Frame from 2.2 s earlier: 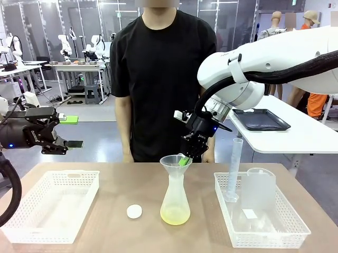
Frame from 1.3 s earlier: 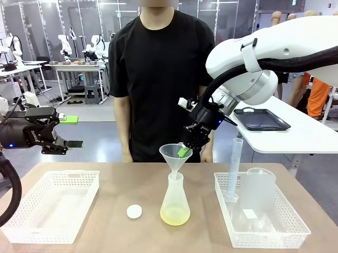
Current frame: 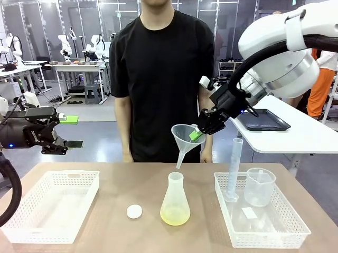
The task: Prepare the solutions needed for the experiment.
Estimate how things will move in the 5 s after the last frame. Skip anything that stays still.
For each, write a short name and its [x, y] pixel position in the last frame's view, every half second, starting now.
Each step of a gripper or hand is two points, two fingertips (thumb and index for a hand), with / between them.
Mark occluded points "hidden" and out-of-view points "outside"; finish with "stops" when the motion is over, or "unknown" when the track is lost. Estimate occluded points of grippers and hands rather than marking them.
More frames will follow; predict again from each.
clear plastic funnel: [187, 140] [211, 148] [232, 162] [246, 172] [247, 182] [241, 197] [241, 203] [241, 206] [241, 204] stops
conical flask with yellow liquid: [175, 202] [175, 202] [175, 202] [175, 202] [176, 197] [176, 182] [174, 168] [170, 156] [169, 156] [162, 155] [162, 154]
white screw cap: [134, 211] [134, 211] [134, 211] [134, 211] [134, 211] [134, 211] [134, 211] [134, 211] [150, 163] [160, 130] [160, 130]
hand on the left: [133, 166]/[129, 173] [137, 154]/[136, 160] [157, 159]/[155, 171] [174, 172]/[174, 191] [174, 168]/[179, 184] [173, 153]/[179, 166] [164, 160]/[167, 171] [146, 199]/[141, 212] [153, 153]/[148, 164] [159, 126]/[159, 132] [160, 126]/[157, 131]
hand on the right: [201, 162]/[205, 168] [202, 162]/[205, 167] [203, 161]/[207, 165] [204, 160]/[207, 163] [204, 159]/[207, 162] [194, 151]/[199, 158] [175, 140]/[184, 149] [164, 140]/[175, 144] [163, 141]/[172, 146] [165, 133]/[163, 143] [165, 133]/[163, 143]
robot's right gripper: [192, 139]/[192, 139] [214, 145]/[213, 145] [246, 162]/[246, 161] [253, 172]/[252, 171] [258, 174]/[253, 172] [262, 174]/[252, 170] [263, 174]/[252, 170] [263, 174]/[252, 170] [263, 173]/[252, 169] [261, 153]/[253, 141] [243, 132]/[244, 111]

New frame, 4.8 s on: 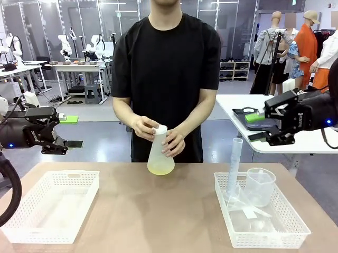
conical flask with yellow liquid: [161, 154] [165, 154] [164, 154] [161, 152] [163, 151] [163, 155] [163, 178] [158, 200] [157, 202] stops
white screw cap: [160, 130] [161, 130] [160, 130] [157, 128] [161, 128] [161, 132] [161, 152] [158, 175] [156, 178] stops
hand on the left: [159, 126]/[155, 132] [162, 126]/[161, 129] [169, 126]/[156, 132] [170, 121]/[153, 128] [161, 112]/[158, 132] [164, 127]/[165, 136] [168, 147]/[160, 157] [165, 167]/[154, 178] [161, 163]/[146, 172] [130, 163]/[125, 170] [127, 165]/[124, 171]
hand on the right: [164, 133]/[162, 143] [166, 133]/[164, 142] [165, 133]/[163, 142] [163, 131]/[160, 140] [166, 131]/[164, 140] [168, 132]/[165, 141] [181, 138]/[182, 144] [202, 153]/[203, 157] [202, 157]/[202, 160] [197, 160]/[200, 162] [197, 158]/[199, 162]
robot's left gripper: [78, 122]/[83, 143] [78, 122]/[83, 143] [78, 122]/[83, 143] [78, 122]/[83, 143] [78, 122]/[83, 143] [78, 122]/[83, 143] [78, 122]/[83, 143] [78, 122]/[83, 143] [78, 122]/[83, 143] [78, 124]/[82, 144] [85, 138]/[89, 140]
robot's right gripper: [247, 137]/[246, 119] [242, 132]/[244, 110] stops

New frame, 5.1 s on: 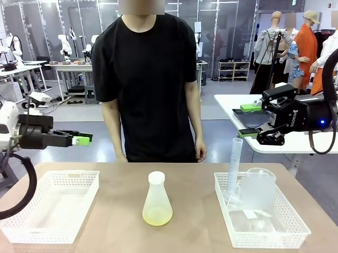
clear plastic funnel: [241, 202] [241, 202] [241, 202] [241, 202] [241, 195] [243, 158] [244, 121] hidden hidden hidden hidden
white plastic basket: [259, 209] [259, 209] [259, 209] [259, 209] [257, 202] [253, 163] [252, 122] [258, 115] stops
clear graduated cylinder: [234, 170] [234, 170] [234, 170] [234, 170] [234, 164] [237, 134] [237, 106] [245, 101] [248, 102] hidden hidden
clear plastic beaker: [259, 187] [259, 187] [259, 187] [259, 187] [259, 181] [259, 148] [257, 114] [263, 109] [265, 109] hidden hidden
hand on the left: [128, 165]/[125, 172] [147, 162]/[144, 169] [202, 153]/[200, 158] [249, 207]/[258, 229] [256, 213]/[263, 226] [253, 167]/[255, 173] [255, 125]/[257, 132] [263, 115]/[262, 123] [265, 115]/[264, 123] stops
hand on the right: [198, 158]/[199, 161] [200, 152]/[200, 155] [215, 143]/[212, 147] [223, 162]/[222, 167] [233, 163]/[241, 171] [235, 137]/[244, 145] [235, 108]/[243, 113] [246, 101]/[252, 106] [249, 102]/[254, 106] outside outside
robot's left gripper: [89, 142]/[92, 138] [94, 143]/[96, 135] [100, 157]/[104, 143] [97, 175]/[106, 154] [98, 178]/[107, 158] [105, 191]/[114, 171] [113, 197]/[121, 177] [121, 199]/[128, 182] [129, 199]/[135, 183] stops

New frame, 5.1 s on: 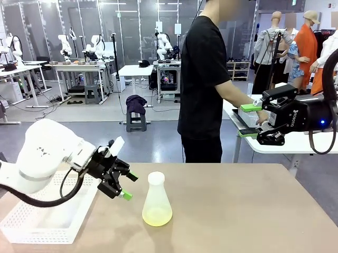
hand on the left: [267, 115]/[261, 124] [269, 116]/[260, 124] [270, 116]/[264, 124] [271, 117]/[269, 125] stops
robot's left gripper: [131, 199]/[137, 181] [134, 181]/[143, 162] [130, 176]/[143, 161] [130, 180]/[143, 164] [138, 189]/[151, 174] [143, 190]/[155, 176] [146, 193]/[158, 179] [147, 194]/[160, 180] [147, 194]/[160, 180] [153, 198]/[165, 184] [154, 199]/[165, 185]

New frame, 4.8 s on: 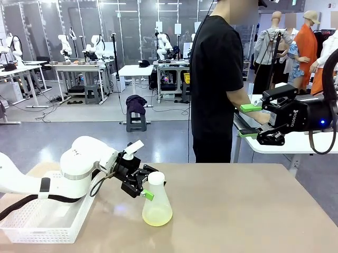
conical flask with yellow liquid: [157, 202] [157, 202] [157, 202] [156, 202] [151, 201] [146, 196] [126, 182] [84, 158] [44, 161] [44, 179] [49, 188]
white screw cap: [156, 178] [156, 178] [156, 178] [155, 177] [156, 177] [152, 171] [132, 158] [85, 135] [38, 137] [34, 155] [41, 164]
robot's left gripper: [153, 199]/[165, 185] [155, 199]/[166, 185] [162, 198]/[168, 189] [166, 192]/[167, 192] [168, 193]/[170, 190] [165, 189]/[167, 185] [145, 177]/[148, 172] [102, 147]/[104, 142] [56, 148]/[58, 142] [52, 166]/[55, 161] [60, 175]/[63, 170]

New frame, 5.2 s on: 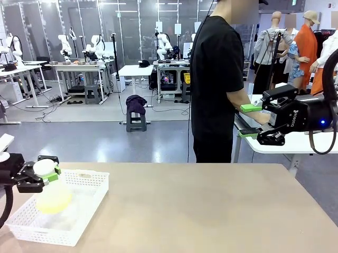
conical flask with yellow liquid: [52, 190] [57, 194] [60, 197] stops
white screw cap: [44, 167] [50, 173] [53, 176] stops
robot's left gripper: [63, 178]/[65, 173] [68, 185]/[71, 180] [67, 189]/[72, 179] [59, 194]/[69, 174] [55, 191]/[65, 172] [56, 191]/[66, 172] [56, 191]/[65, 172] [49, 187]/[58, 168] [37, 181]/[47, 164] [18, 175]/[32, 157] [24, 159]/[27, 147]

